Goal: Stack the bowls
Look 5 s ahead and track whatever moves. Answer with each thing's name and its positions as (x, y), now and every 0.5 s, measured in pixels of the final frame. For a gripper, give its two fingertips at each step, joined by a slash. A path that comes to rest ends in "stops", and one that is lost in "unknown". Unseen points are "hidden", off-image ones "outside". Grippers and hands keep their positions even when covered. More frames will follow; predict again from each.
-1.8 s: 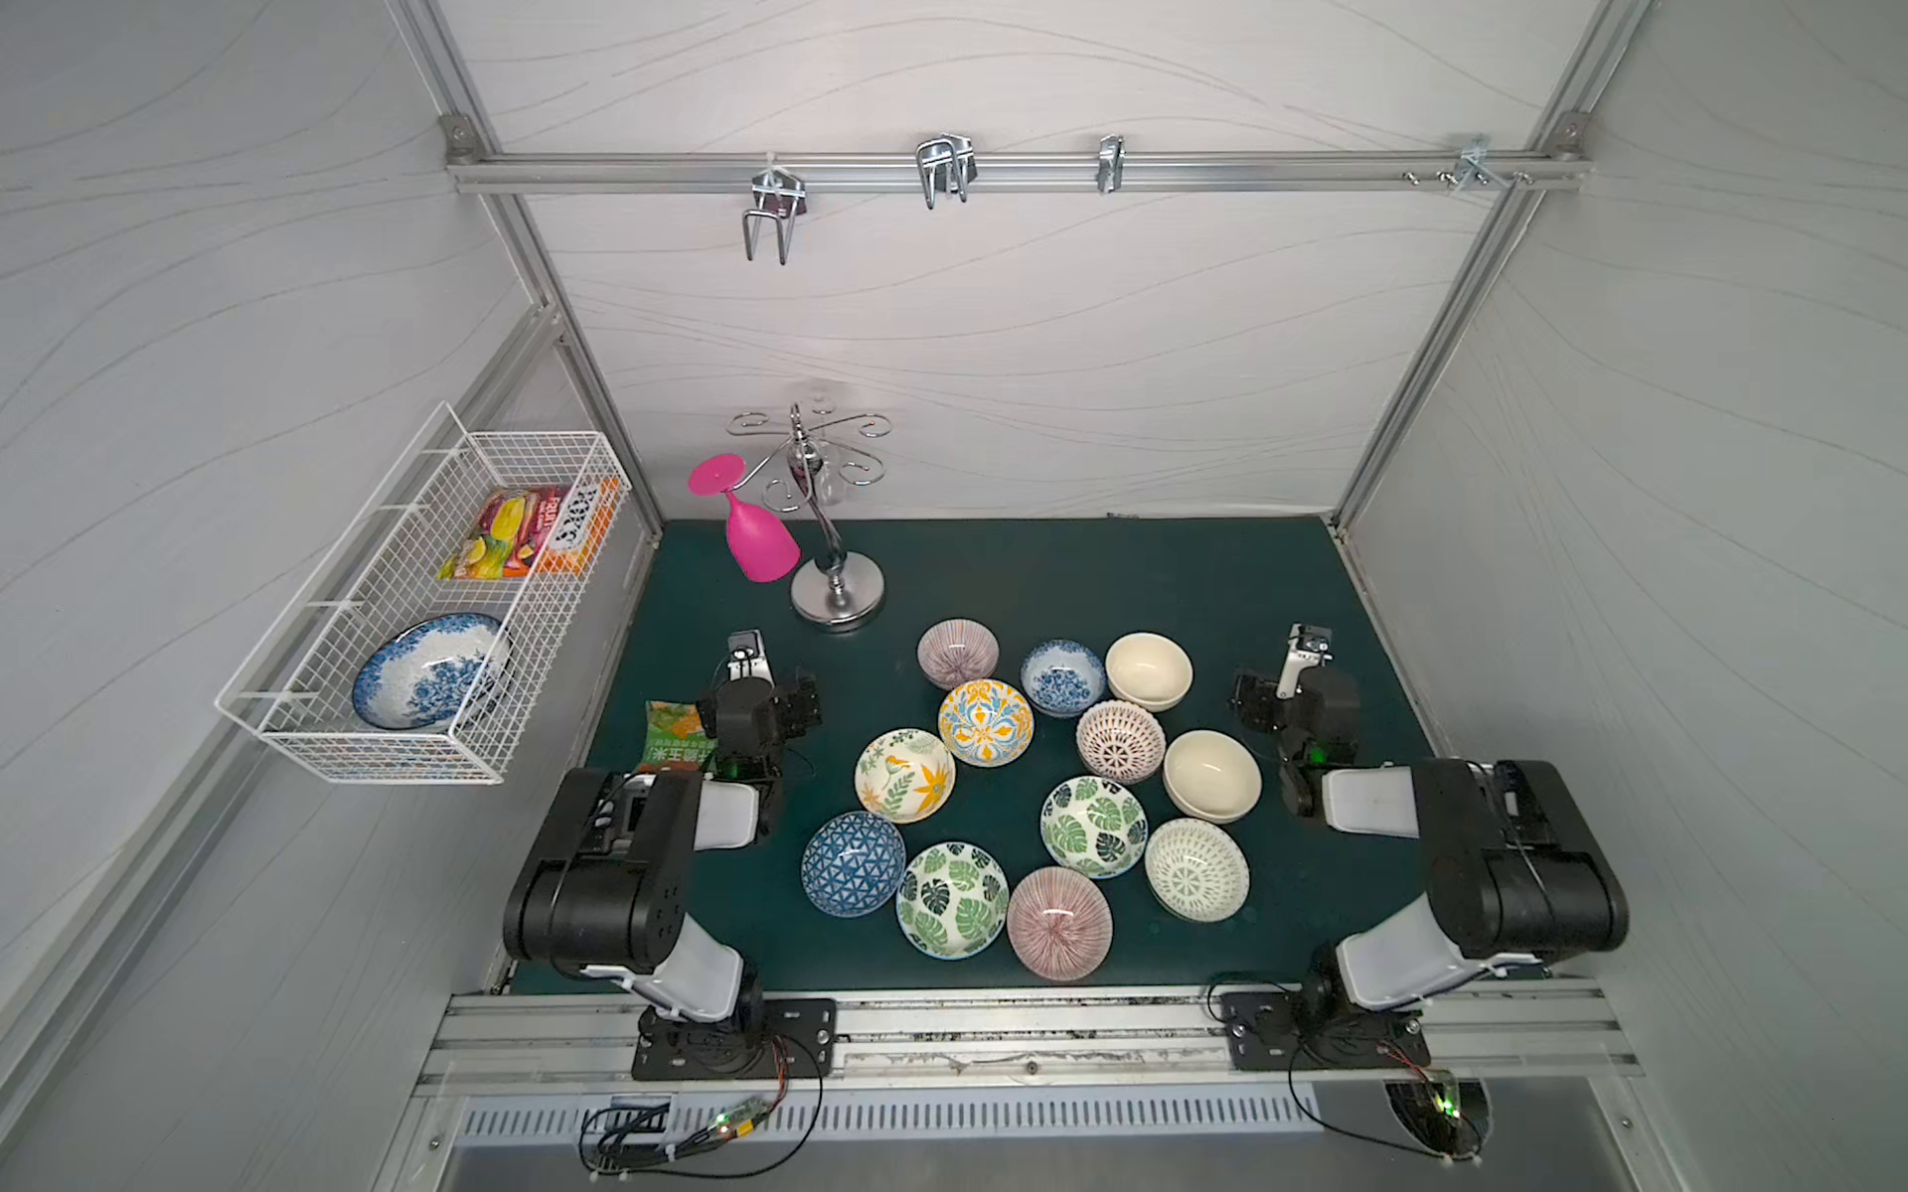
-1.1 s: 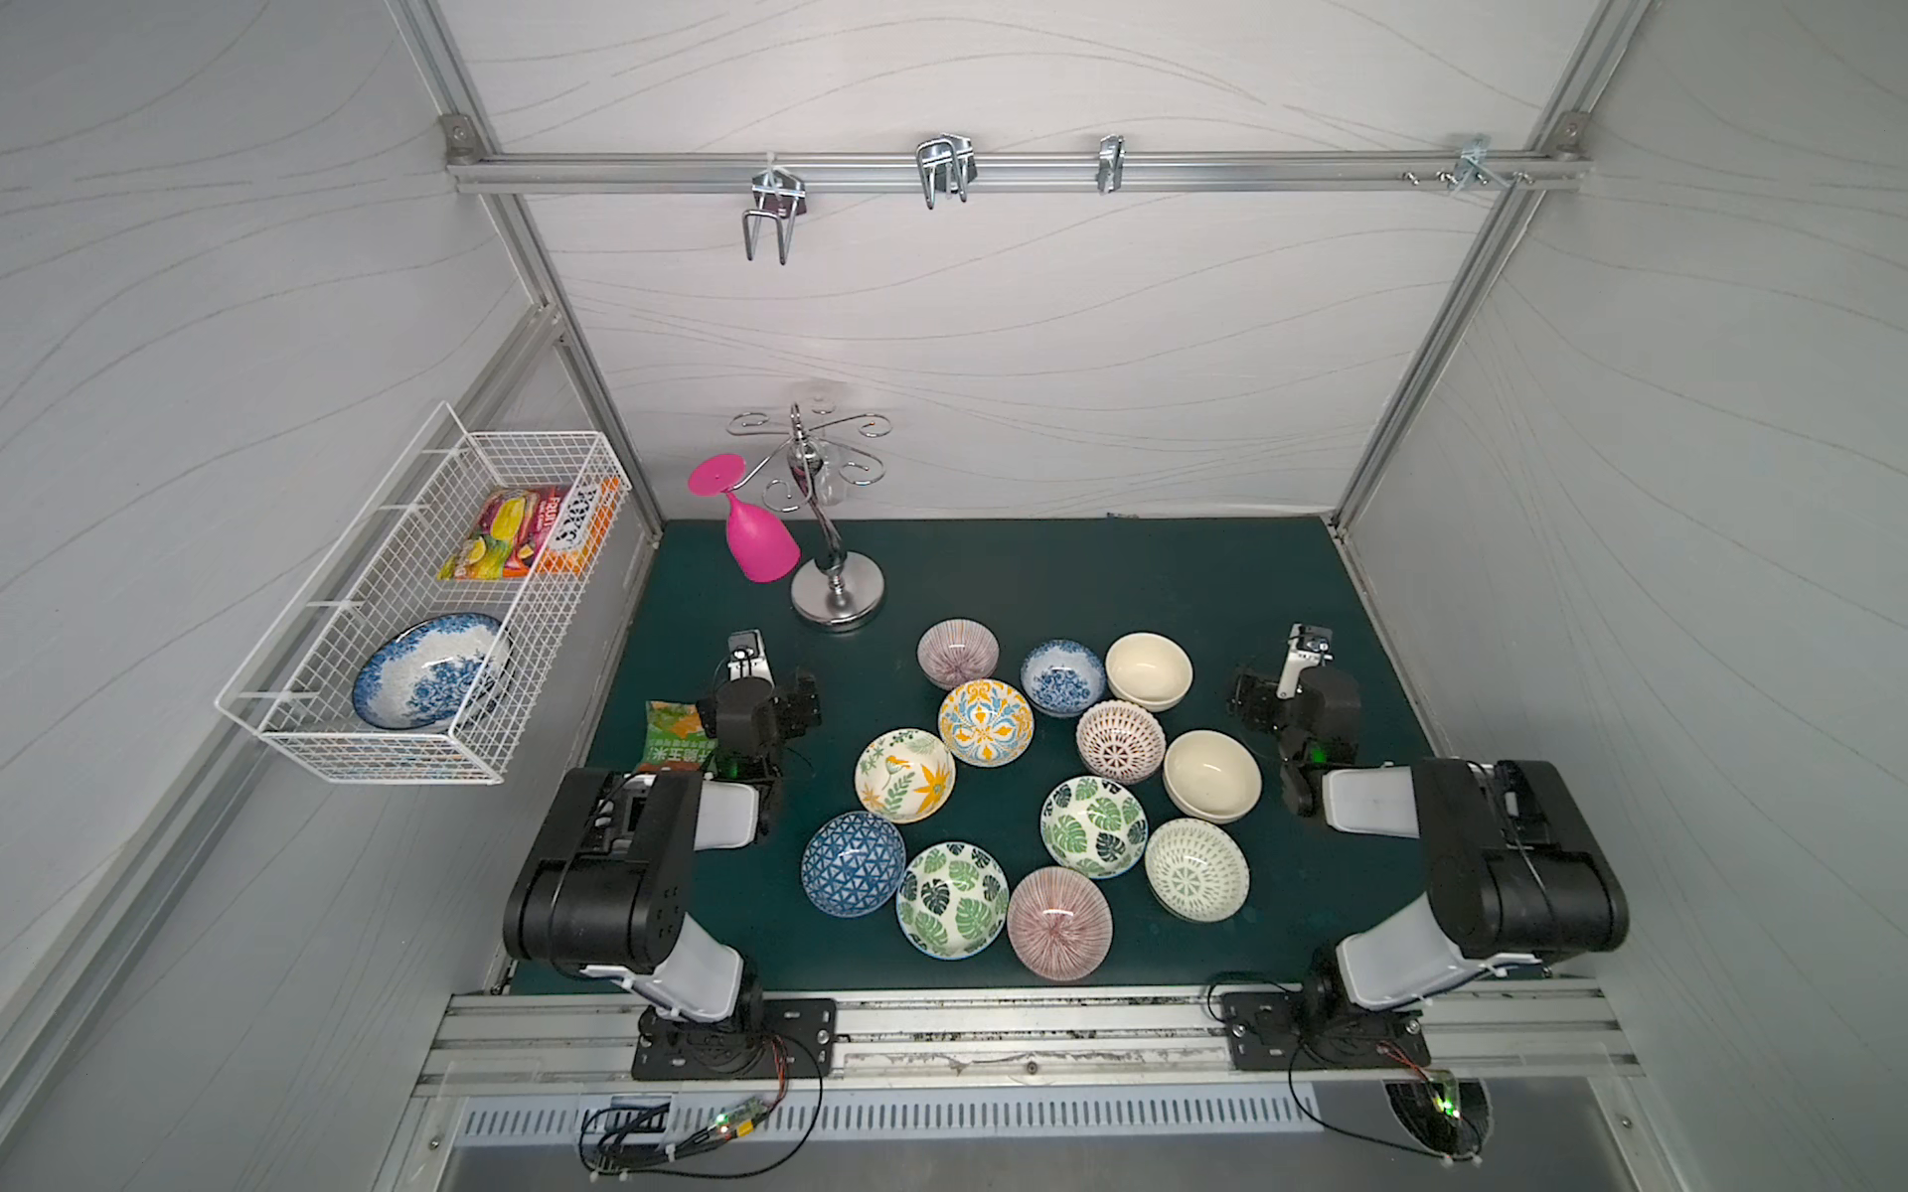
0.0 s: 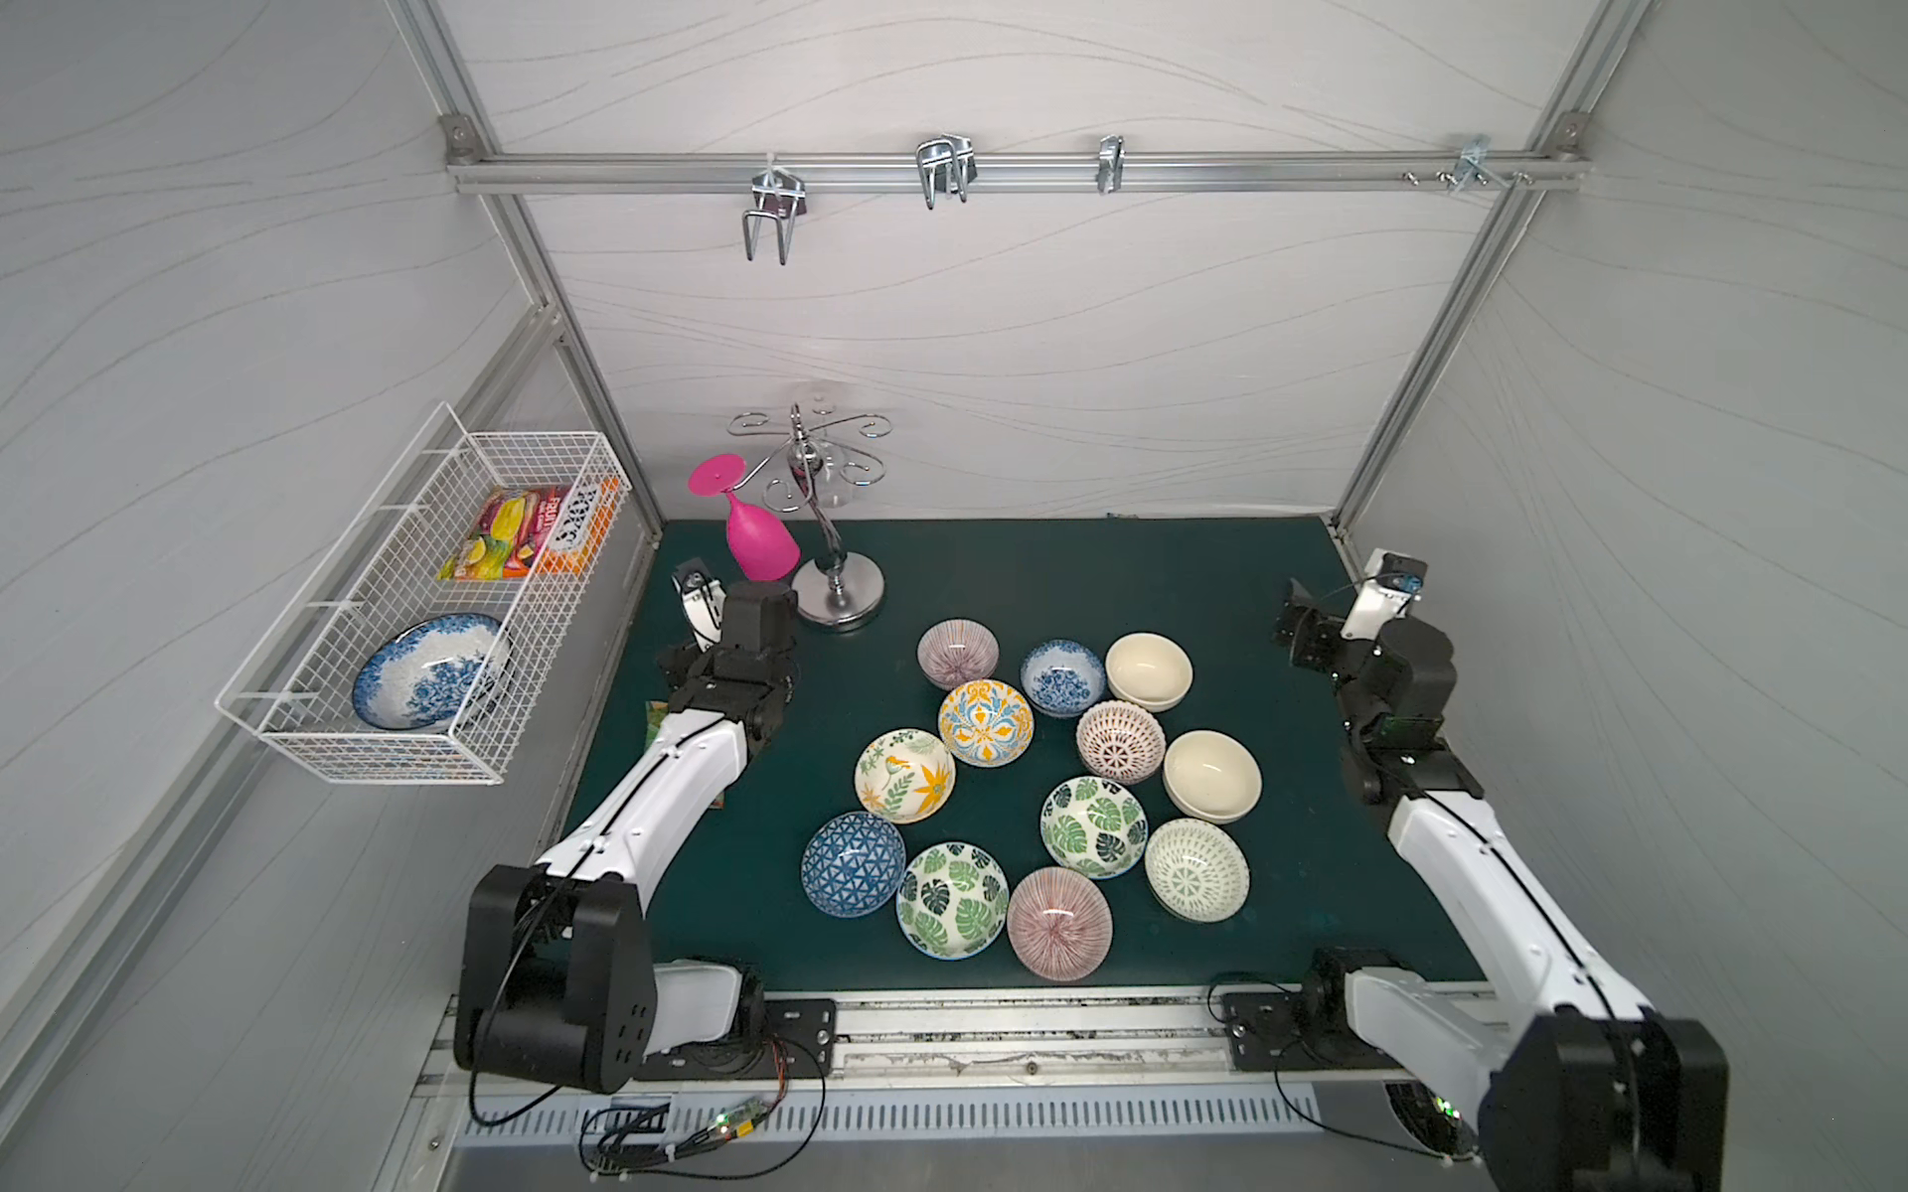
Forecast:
robot's left gripper: (673, 650)/(746, 615) (682, 697)/(763, 660) (806, 766)/(881, 743) (816, 773)/(887, 749) (820, 767)/(892, 742) (820, 767)/(892, 741) (820, 766)/(892, 741) (820, 767)/(892, 742) (834, 745)/(907, 725) (814, 754)/(882, 724) (802, 768)/(866, 731)
robot's right gripper: (1294, 583)/(1375, 600) (1311, 624)/(1376, 666) (1046, 700)/(1096, 704) (1019, 721)/(1056, 728) (1019, 720)/(1044, 727) (1021, 702)/(1023, 703) (1024, 683)/(1026, 684) (1017, 674)/(1046, 682) (1099, 618)/(1130, 631) (1093, 691)/(1125, 699) (943, 765)/(974, 765)

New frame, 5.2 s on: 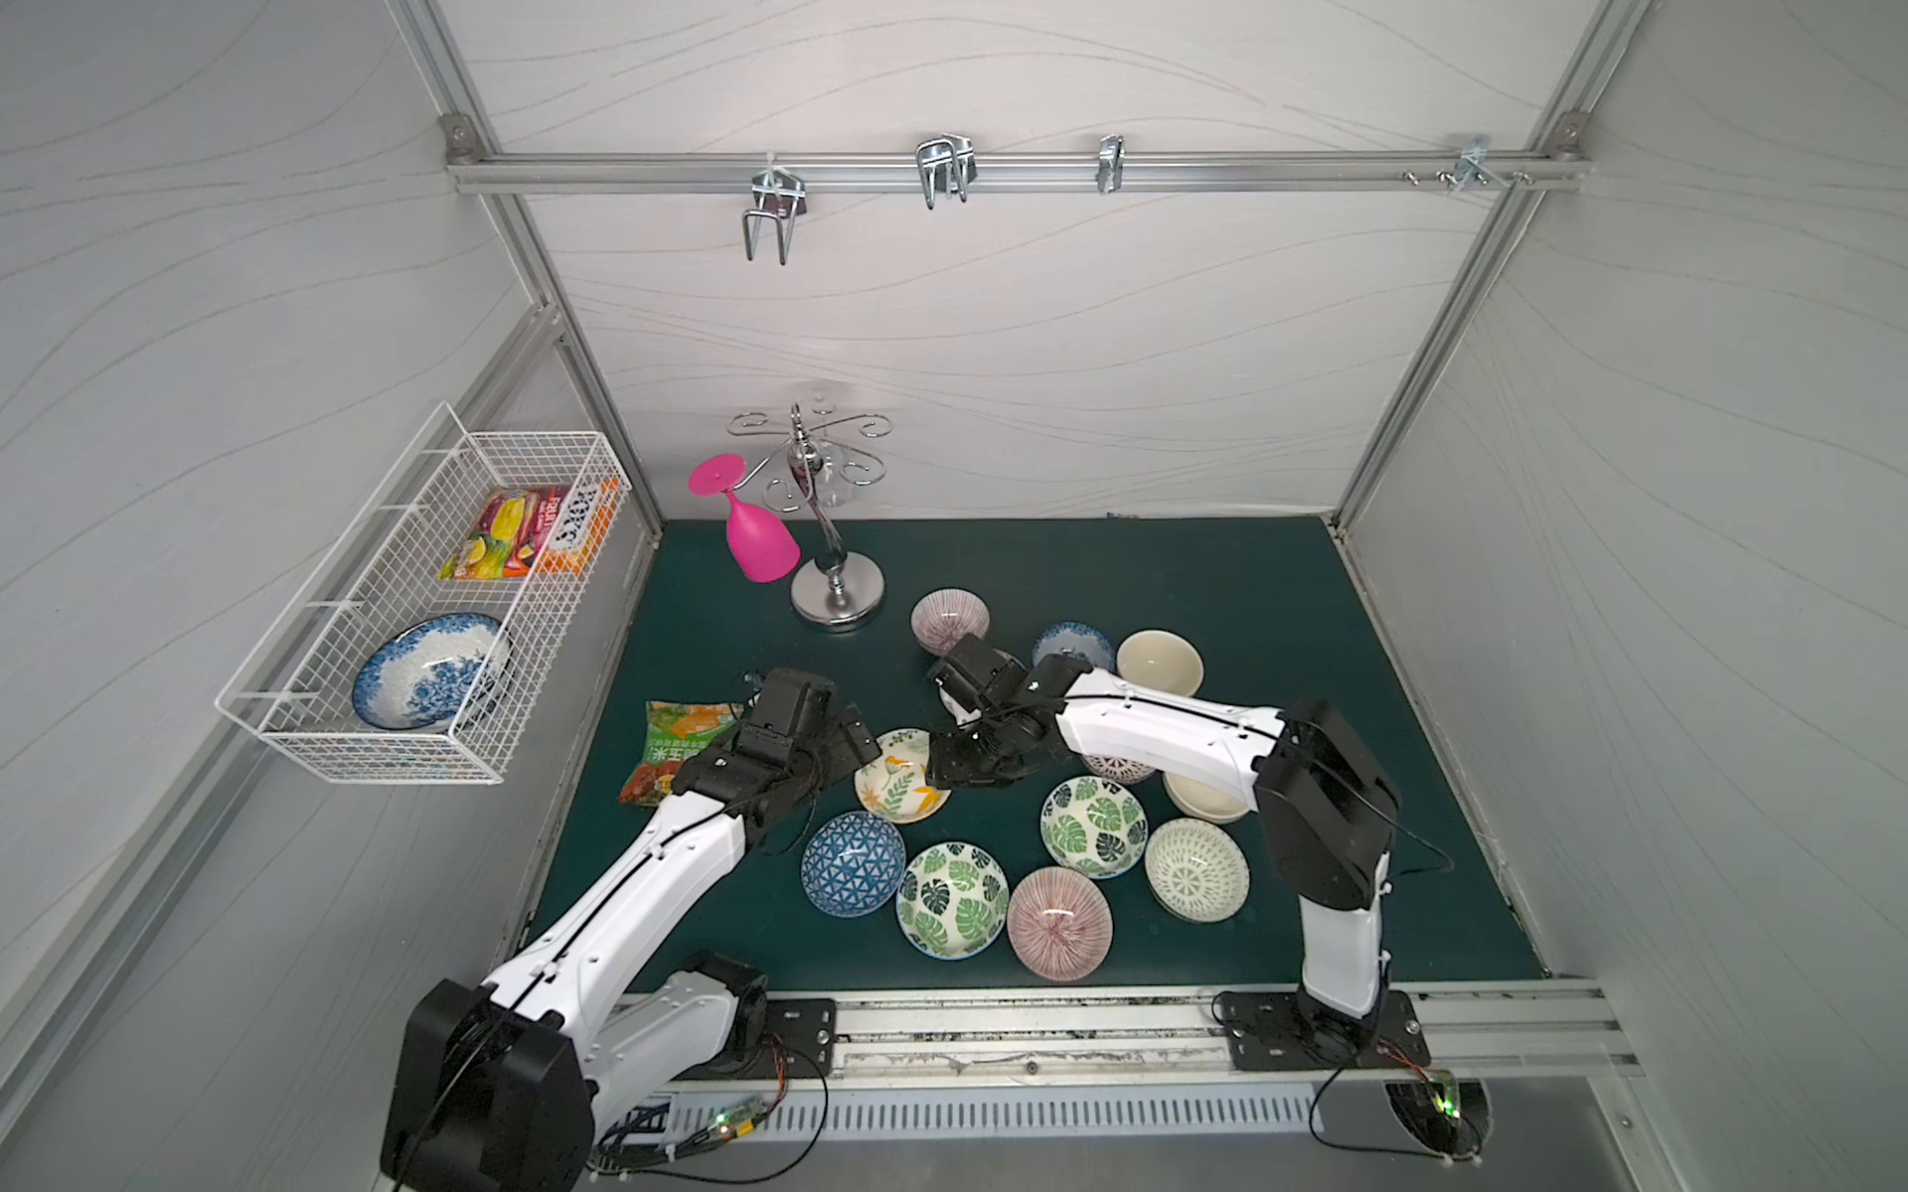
yellow floral bowl: (903, 775) (903, 775) (897, 772) (909, 757) (975, 638) (996, 653) (994, 675) stops
robot's right gripper: (930, 775)/(961, 774) (930, 773)/(954, 772) (939, 764)/(940, 763) (953, 744)/(955, 744) (1020, 645)/(1022, 645) (1040, 657)/(1042, 658) (1032, 676)/(1034, 676) (1022, 678)/(1027, 680) (1021, 658)/(1049, 664) (1135, 663)/(1165, 674) (1175, 671)/(1205, 686)

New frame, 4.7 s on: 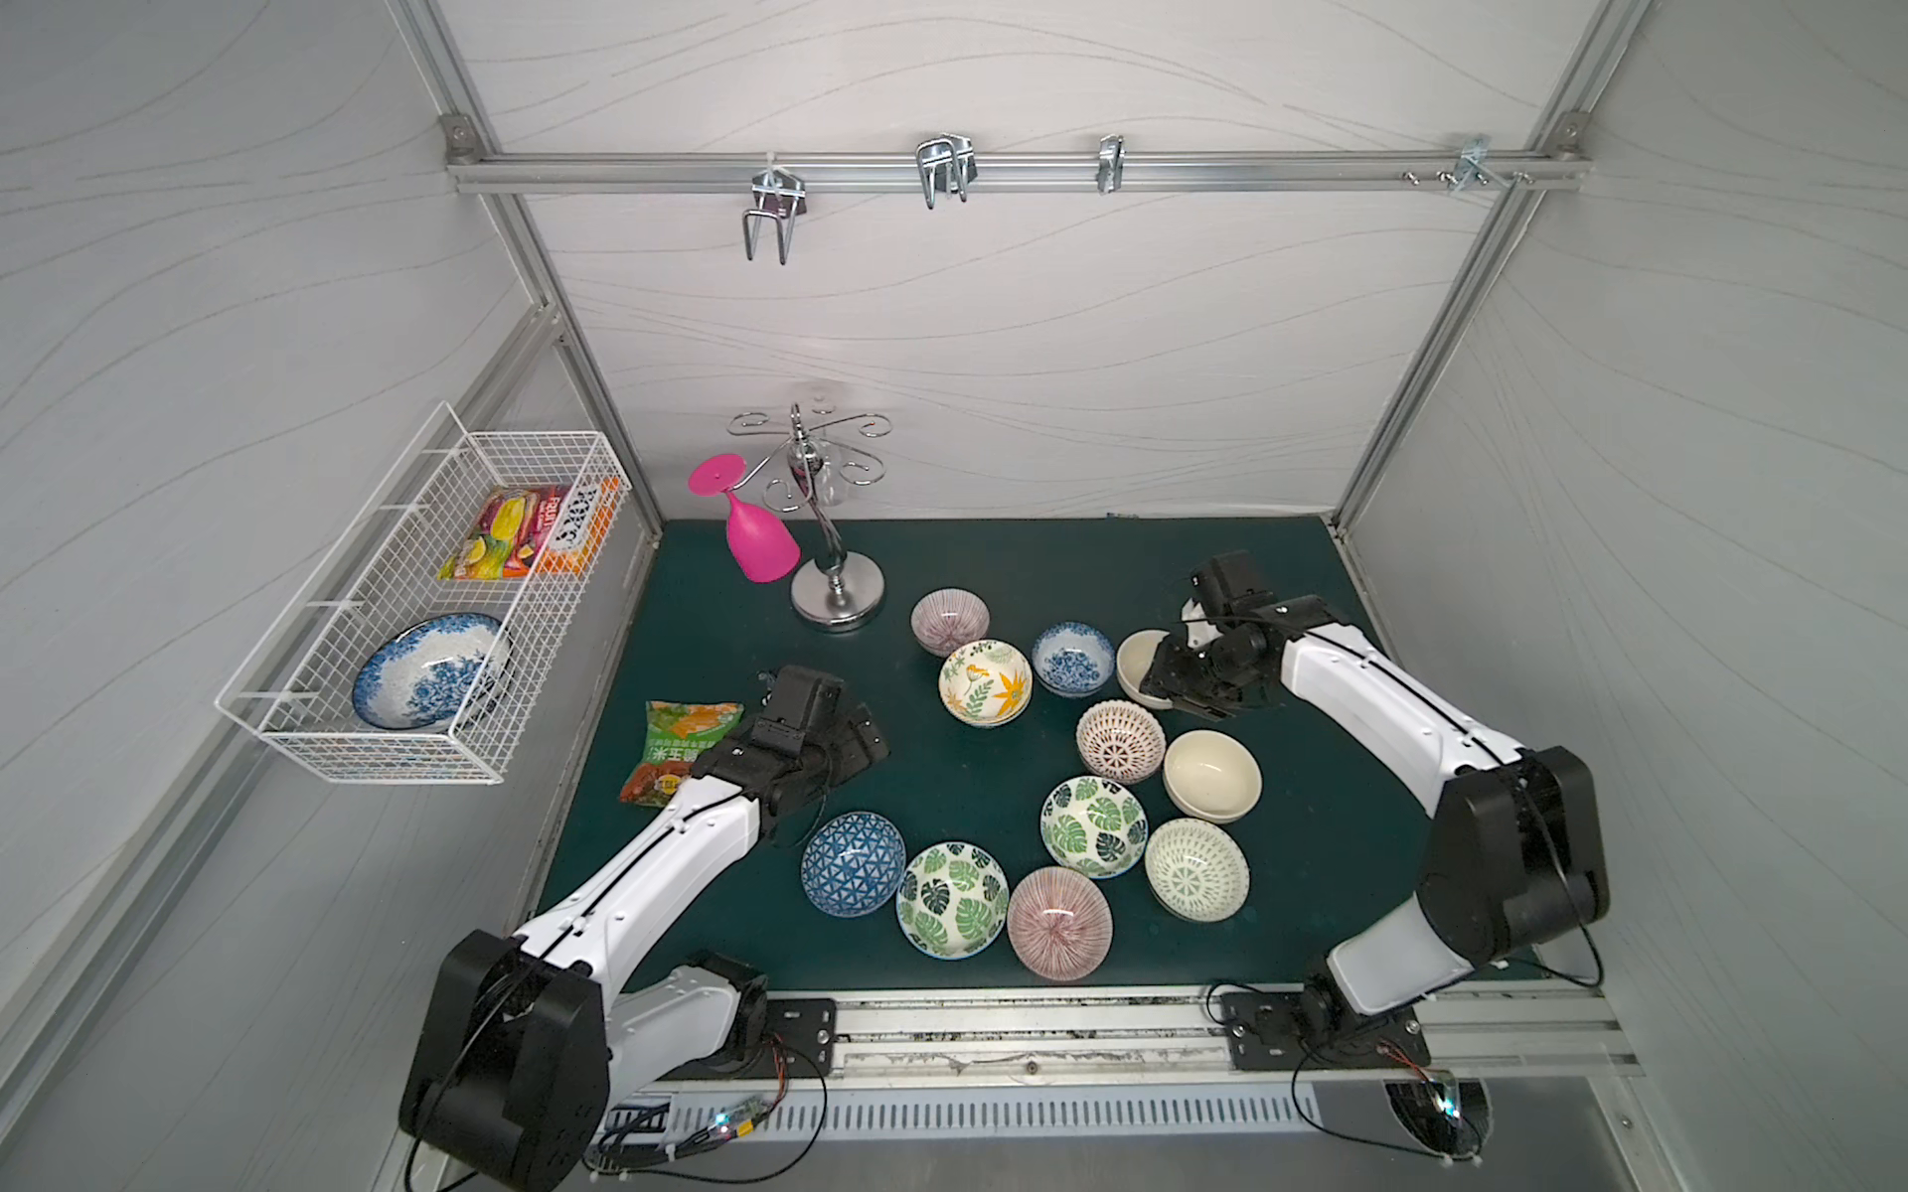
plain cream bowl: (1160, 668) (1160, 668) (1173, 667) (1199, 665) stops
robot's left gripper: (817, 769)/(878, 734) (817, 768)/(879, 733) (818, 766)/(879, 731) (818, 766)/(879, 731) (817, 766)/(881, 731) (818, 767)/(881, 731) (818, 766)/(881, 731) (812, 763)/(876, 726) (787, 786)/(854, 746) (767, 829)/(830, 785) (771, 895)/(821, 852)
robot's right gripper: (1146, 686)/(1176, 697) (1177, 672)/(1206, 686) (1197, 681)/(1201, 683) (1226, 680)/(1244, 689) (1172, 625)/(1204, 636) (1099, 636)/(1129, 644) (1099, 663)/(1118, 668) (1108, 672)/(1111, 673) (1109, 681)/(1111, 682) (1098, 689)/(1124, 694) (1098, 657)/(1131, 663)

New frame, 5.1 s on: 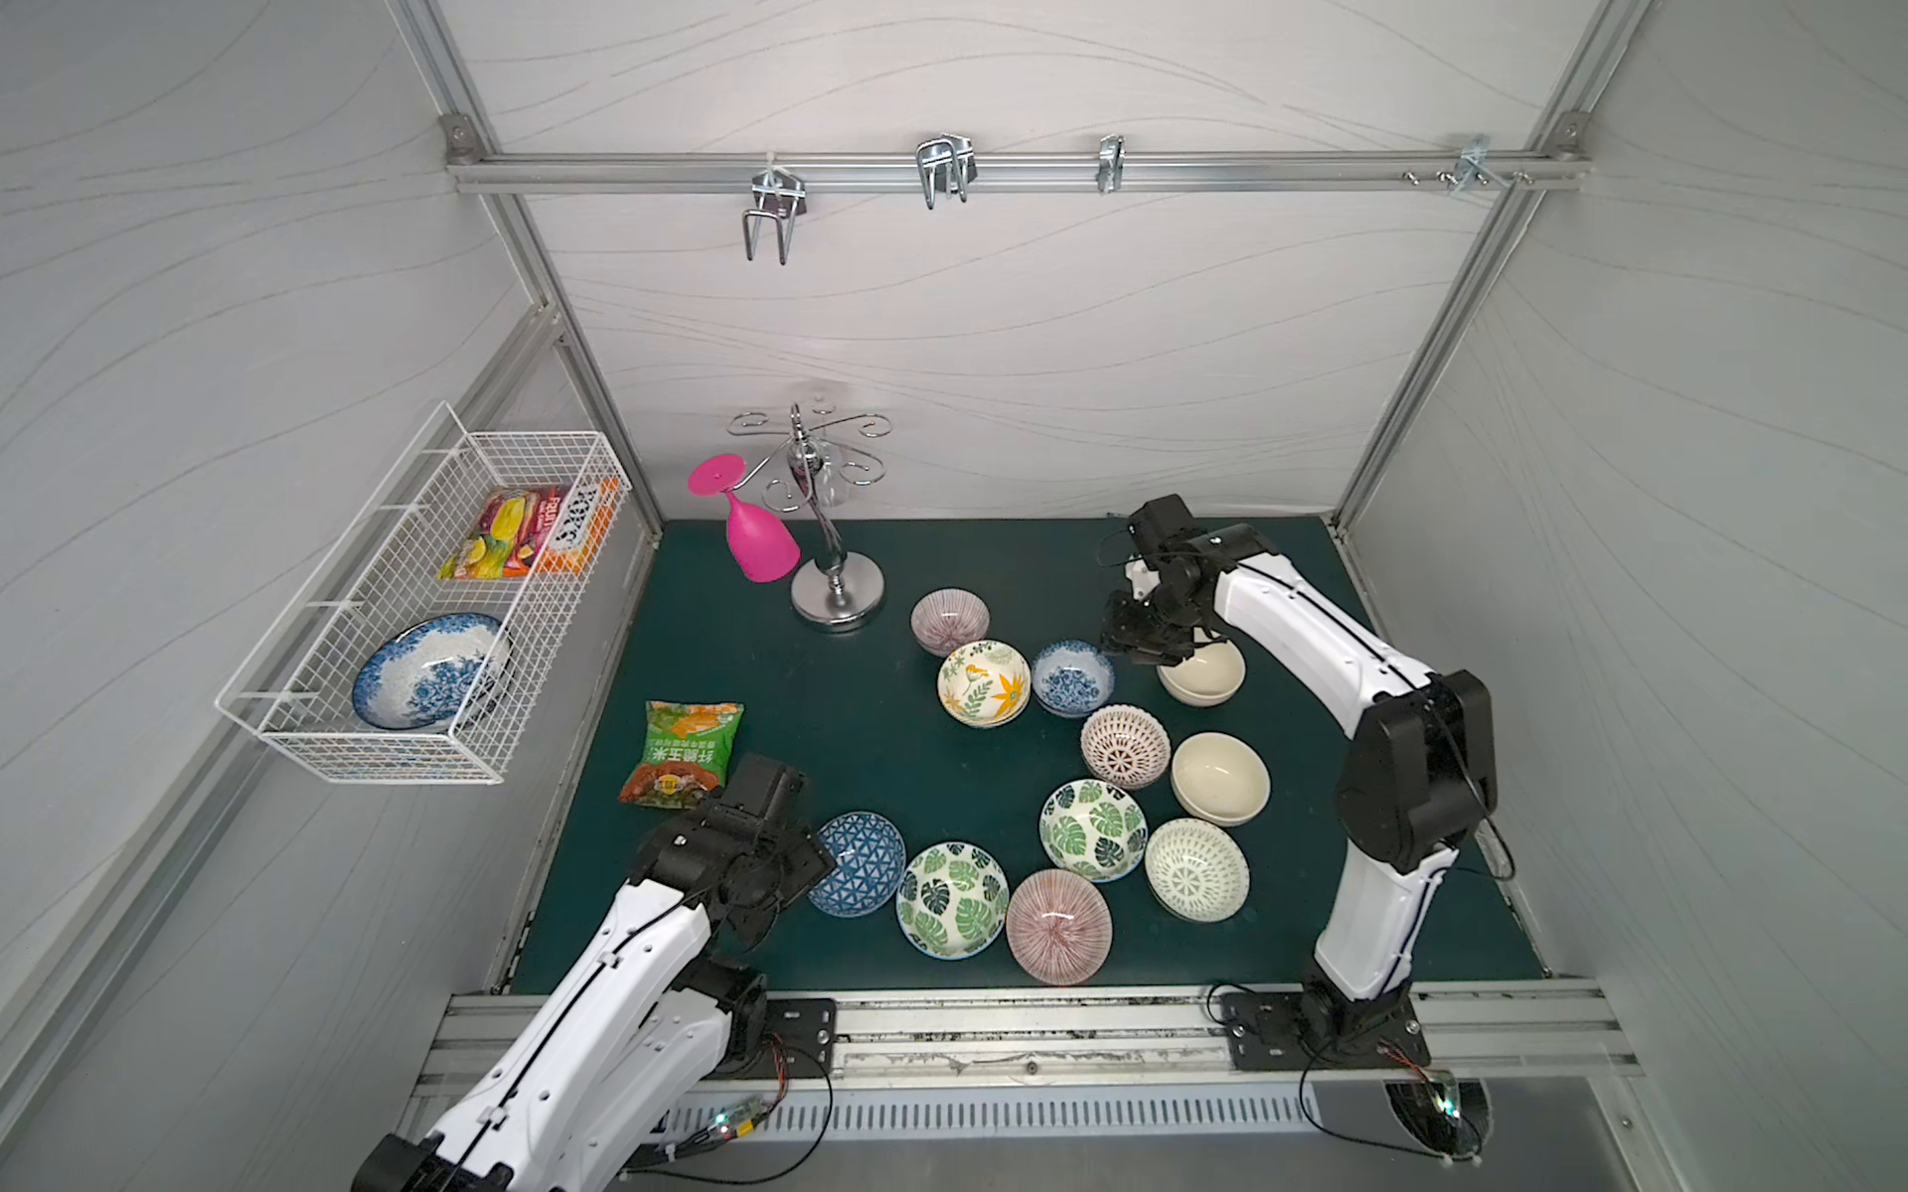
dark blue patterned bowl: (853, 864) (853, 864) (841, 852) (869, 809) (898, 766) (918, 749) (944, 735) (999, 702) (1054, 669) (1076, 659) (1075, 665)
robot's left gripper: (775, 905)/(823, 862) (805, 890)/(824, 872) (802, 880)/(806, 877) (804, 827)/(808, 824) (854, 780)/(859, 778) (877, 764)/(881, 762) (892, 753)/(896, 751) (849, 733)/(924, 710) (845, 777)/(916, 766) stops
robot's right gripper: (1100, 648)/(1133, 654) (1095, 653)/(1128, 659) (1050, 694)/(1084, 696) (960, 721)/(999, 716) (937, 727)/(977, 721) (952, 736)/(983, 731) (976, 734)/(980, 733) (1063, 686)/(1067, 687) (1122, 655)/(1126, 656) (1110, 666)/(1114, 666) (1103, 667)/(1115, 670)

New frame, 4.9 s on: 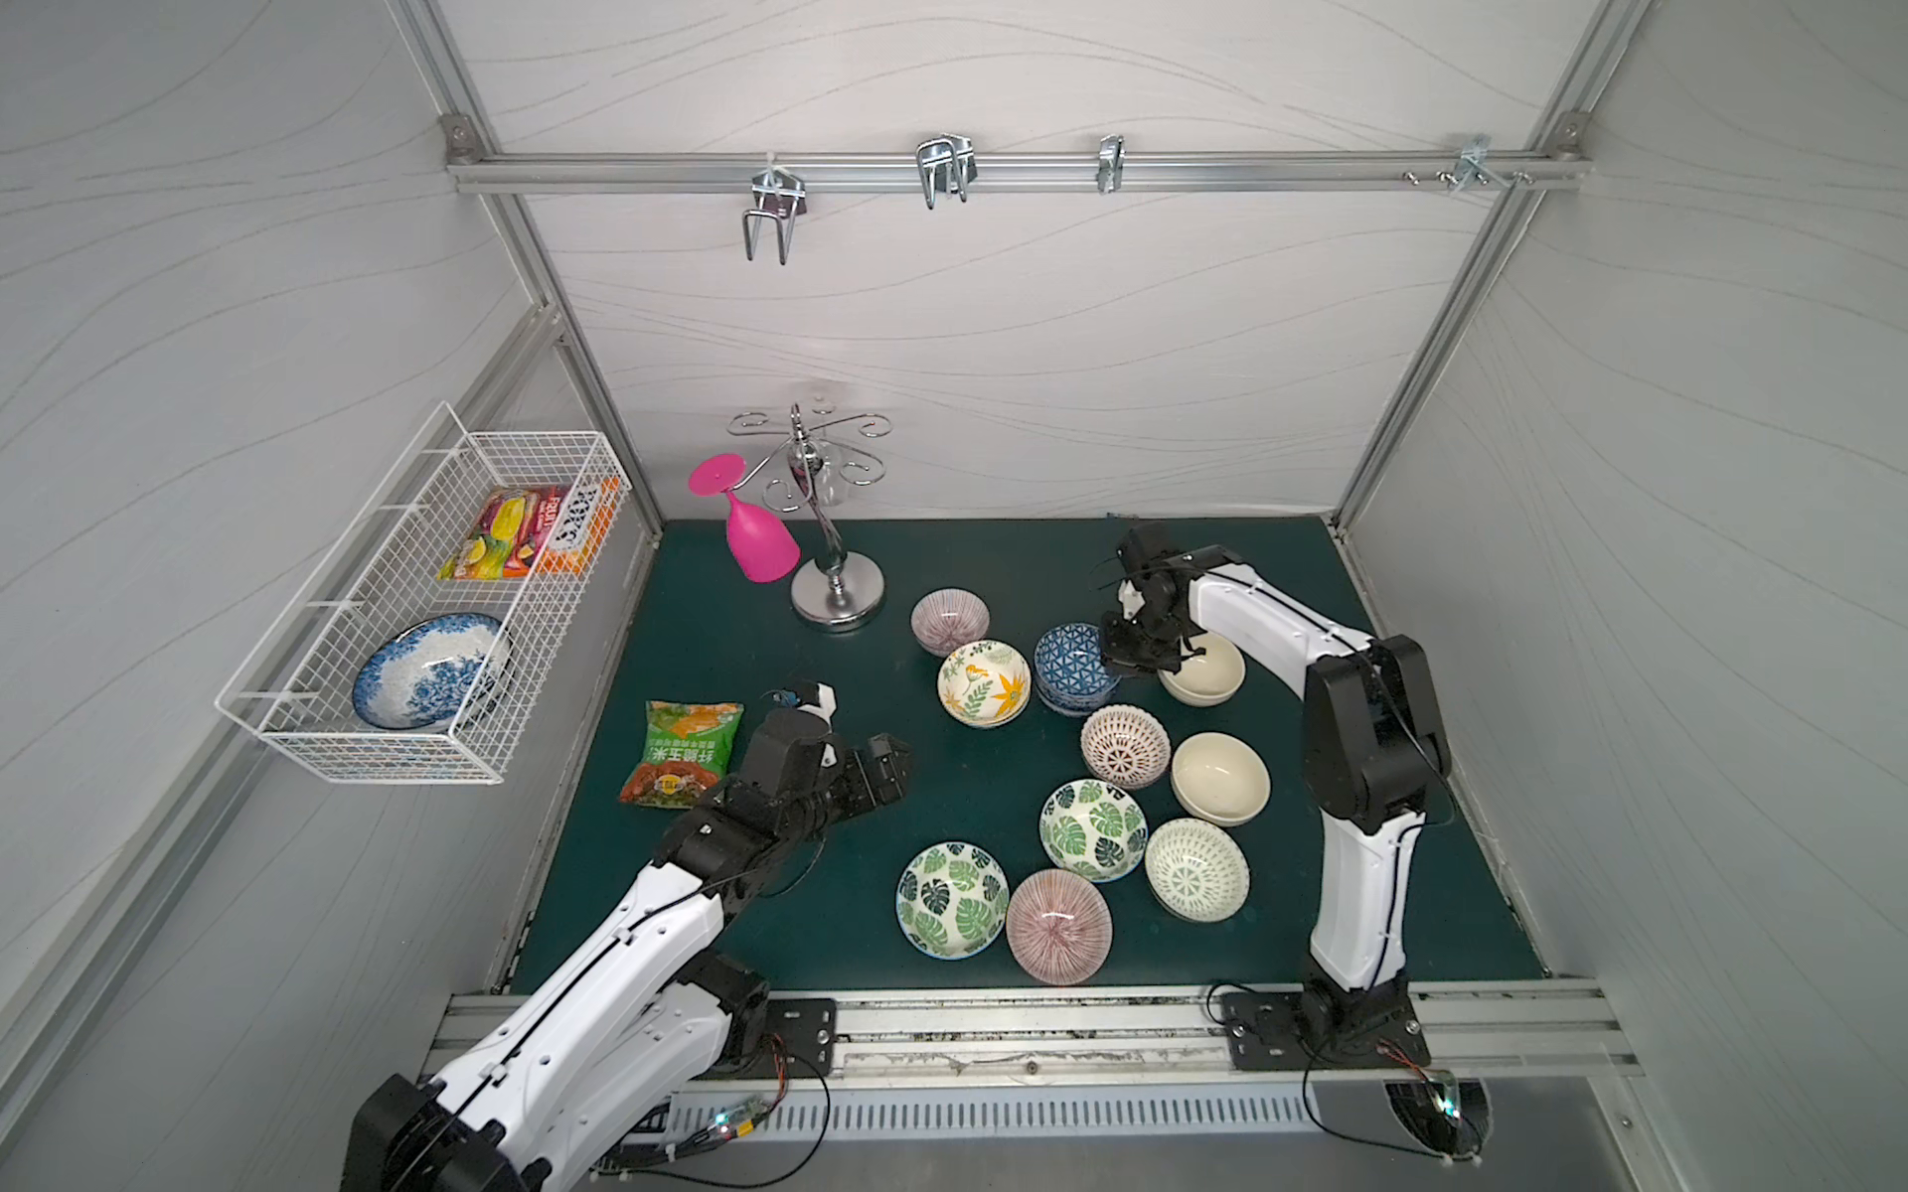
plain cream bowl: (1201, 668) (1201, 668) (1201, 668) (1201, 668) (1201, 668) (1199, 668) (1177, 671) (1159, 670) stops
robot's right gripper: (1109, 669)/(1114, 670) (1099, 663)/(1118, 667) (1113, 668)/(1115, 669) (1117, 665)/(1143, 671) (1241, 654)/(1273, 676) (1235, 679)/(1254, 692) (1215, 682)/(1217, 683) (1196, 685)/(1198, 685) (1193, 673)/(1215, 681) (1259, 721)/(1290, 741) (1259, 790)/(1288, 810)

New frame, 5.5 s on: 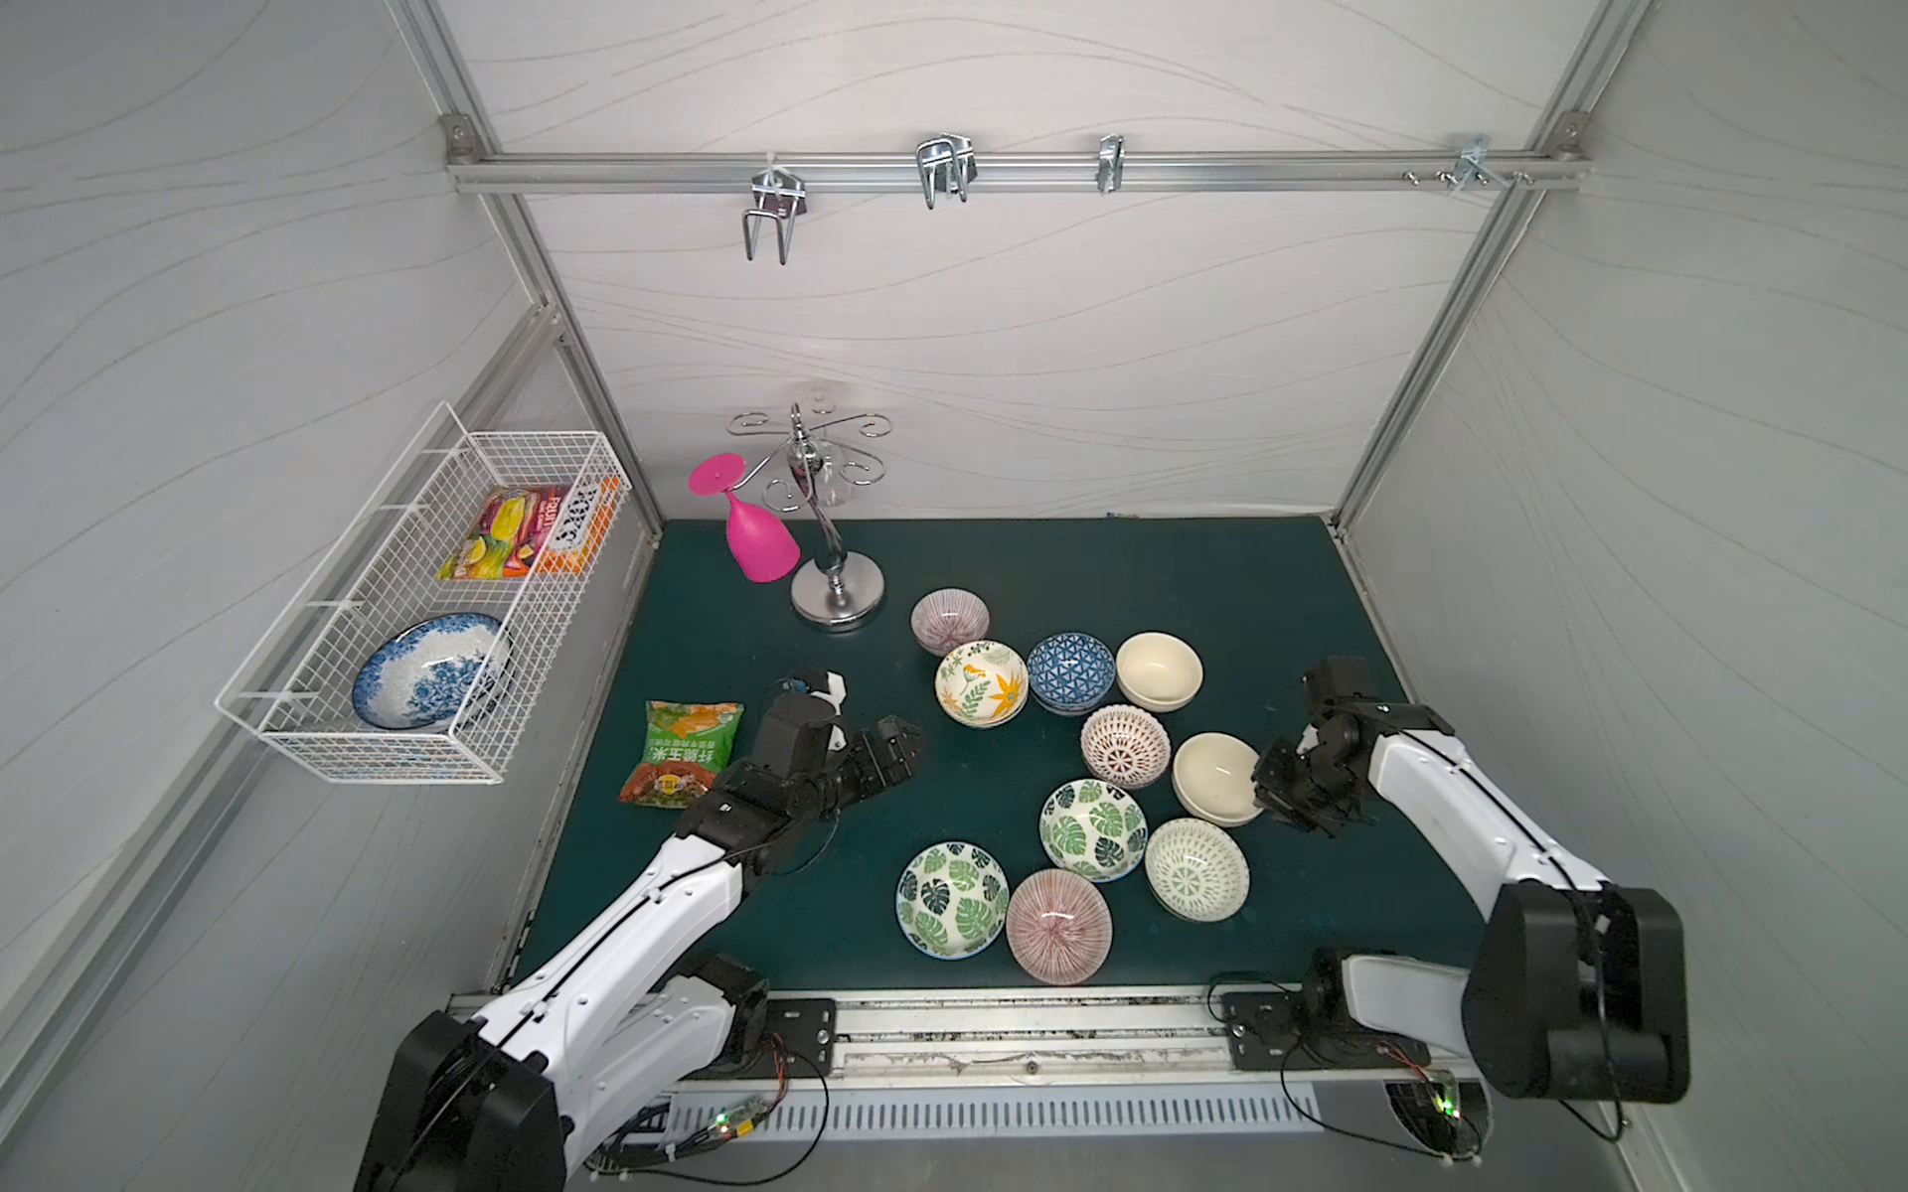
plain cream bowl: (1219, 778) (1244, 745) (1225, 675) (1173, 644) (1162, 653) stops
robot's right gripper: (1263, 801)/(1276, 810) (1296, 790)/(1298, 792) (1265, 680)/(1267, 681) (1211, 655)/(1213, 656) (1201, 659)/(1203, 660) (1200, 663)/(1202, 663) (1193, 659)/(1212, 666) (1209, 666)/(1216, 668) (1204, 673)/(1217, 677) (1166, 750)/(1196, 759) (1127, 786)/(1152, 790)

